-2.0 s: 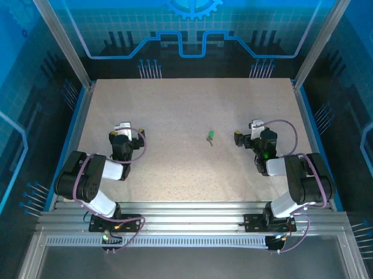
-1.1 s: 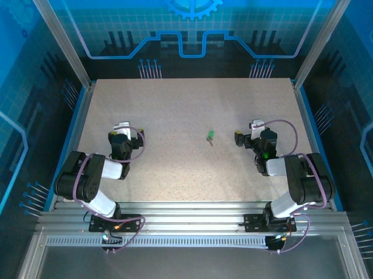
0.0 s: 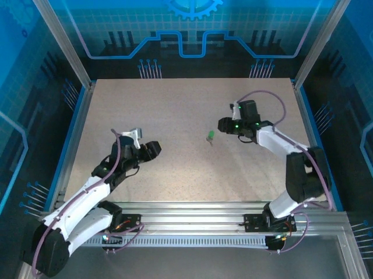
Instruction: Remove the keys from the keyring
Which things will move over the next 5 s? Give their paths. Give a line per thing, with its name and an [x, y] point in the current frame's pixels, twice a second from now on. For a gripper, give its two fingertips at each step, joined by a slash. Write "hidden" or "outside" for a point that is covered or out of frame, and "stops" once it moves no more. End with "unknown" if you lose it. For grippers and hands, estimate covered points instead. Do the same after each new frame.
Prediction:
keyring with green and metal keys: [210, 137] [210, 137] [210, 138] [211, 140] [203, 126] [192, 127] [192, 119] [189, 120] stops
robot's left gripper: [151, 147]/[159, 144] [148, 157]/[157, 153] [148, 158]/[157, 154] [149, 159]/[157, 155] [155, 139]/[164, 138] [168, 126]/[174, 130] [167, 129]/[175, 133] [179, 124]/[190, 130] [184, 117]/[189, 120] [191, 120]/[193, 122] [193, 121]/[193, 121]
robot's right gripper: [220, 125]/[226, 126] [210, 133]/[215, 133] [210, 136]/[213, 136] [211, 137]/[212, 137] [201, 113]/[201, 113] [193, 121]/[193, 121] [195, 111]/[196, 111] [192, 113]/[192, 113] [191, 112]/[191, 112] [190, 112]/[190, 112] [190, 112]/[194, 112]

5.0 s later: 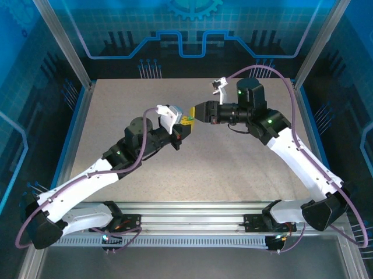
keyring with green and metal keys: [189, 119] [194, 121] [196, 131] [196, 131] [197, 133] [196, 136] [197, 132] [199, 124] [198, 118] [196, 118] [193, 119]
robot's left gripper: [193, 121]/[193, 121] [197, 124]/[197, 124] [199, 134]/[199, 134] [198, 135]/[198, 135] [199, 135]/[199, 135] [198, 140]/[198, 140] [197, 143]/[197, 143] [179, 124]/[186, 132] [175, 124]/[185, 135] [179, 119]/[191, 135] [189, 118]/[196, 132]
robot's right gripper: [191, 112]/[194, 112] [209, 116]/[212, 110] [205, 140]/[206, 124] [200, 135]/[202, 126] [202, 124]/[203, 121] [200, 132]/[201, 124] [200, 135]/[200, 134] [199, 113]/[199, 112] [199, 114]/[199, 114] [196, 116]/[196, 116] [193, 117]/[194, 117]

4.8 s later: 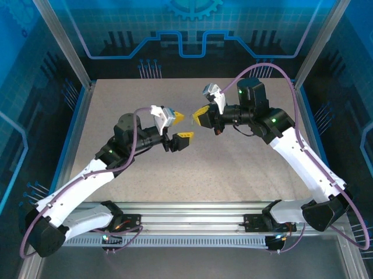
keyring with green and metal keys: [194, 119] [191, 119] [194, 122] [192, 123] [192, 121] [192, 120] [192, 120] [191, 120] [190, 121] [192, 126] [194, 131]
robot's left gripper: [184, 118]/[194, 133] [192, 121]/[196, 128] [193, 125]/[194, 127] [191, 126]/[191, 126] [191, 125]/[191, 125] [192, 124]/[192, 124] [190, 123]/[190, 123] [187, 122]/[187, 122] [186, 123]/[186, 123] [191, 129]/[191, 129] [193, 134]/[193, 134]
robot's right gripper: [195, 117]/[195, 117] [193, 118]/[193, 117] [194, 116]/[194, 116] [195, 118]/[197, 114] [204, 118]/[207, 113] [194, 126]/[195, 121] [194, 127]/[194, 127] [201, 122]/[200, 119] [203, 124]/[205, 116] [199, 137]/[202, 124] [201, 130]/[200, 123]

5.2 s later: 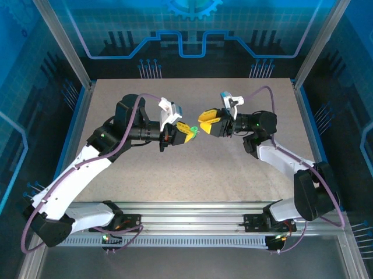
keyring with green and metal keys: [194, 131] [193, 128] [192, 126] [193, 126] [194, 127] [194, 124] [192, 124] [191, 124] [189, 121] [188, 120] [197, 123]
robot's left gripper: [193, 133]/[193, 134] [193, 131]/[193, 131] [191, 128]/[191, 128] [192, 129]/[192, 129] [193, 130]/[193, 130] [193, 126]/[193, 126] [190, 123]/[190, 123] [189, 122]/[189, 123] [189, 121]/[189, 121] [184, 123]/[184, 123] [174, 128]/[180, 136]
robot's right gripper: [201, 125]/[199, 120] [199, 136]/[196, 131] [199, 138]/[197, 136] [209, 130]/[204, 122] [202, 137]/[195, 125] [198, 133]/[195, 128] [197, 136]/[194, 132] [195, 135]/[191, 130] [192, 130]/[190, 128] [191, 122]/[190, 122] [197, 125]/[197, 125]

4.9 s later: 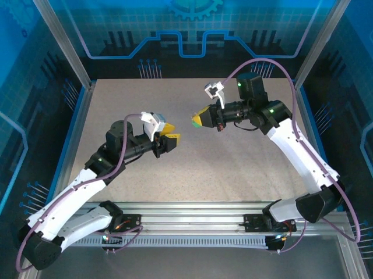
keyring with green and metal keys: [196, 121] [200, 130] [202, 134] [200, 134] [198, 133] [197, 132] [197, 132] stops
robot's left gripper: [175, 128]/[180, 135] [177, 129]/[184, 138] [188, 131]/[194, 144] [194, 131]/[199, 147] [197, 125]/[202, 138] [198, 127]/[201, 136] [197, 127]/[201, 137] [198, 126]/[202, 135] [198, 125]/[202, 137] [198, 126]/[201, 135] [196, 123]/[201, 135]
robot's right gripper: [195, 119]/[195, 119] [203, 132]/[203, 132] [202, 134]/[202, 133] [200, 133]/[200, 133] [198, 134]/[199, 133] [199, 133]/[199, 133] [198, 132]/[198, 132] stops

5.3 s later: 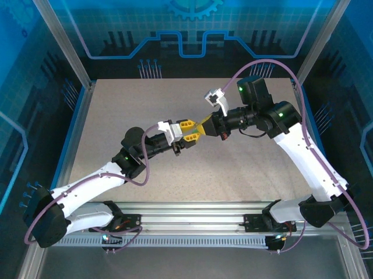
keyring with green and metal keys: [195, 128] [195, 126] [196, 125] [196, 125] [196, 124] [198, 126] [200, 128] [201, 124] [201, 125] [201, 125] [200, 120]
robot's left gripper: [198, 125]/[201, 132] [198, 124]/[199, 127] [198, 121]/[201, 127] [198, 119]/[201, 126] [198, 119]/[201, 124] [200, 122]/[200, 123] [201, 126]/[201, 126] [199, 122]/[199, 123] [200, 123]/[200, 124] [197, 121]/[197, 122] [199, 118]/[199, 119]
robot's right gripper: [198, 128]/[199, 128] [199, 128]/[199, 127] [199, 127]/[199, 127] [199, 127]/[199, 126] [199, 126]/[199, 126] [200, 125]/[200, 124] [205, 128]/[205, 128] [214, 127]/[214, 126] [209, 129]/[216, 113] [212, 116]/[217, 109] [209, 116]/[206, 109]

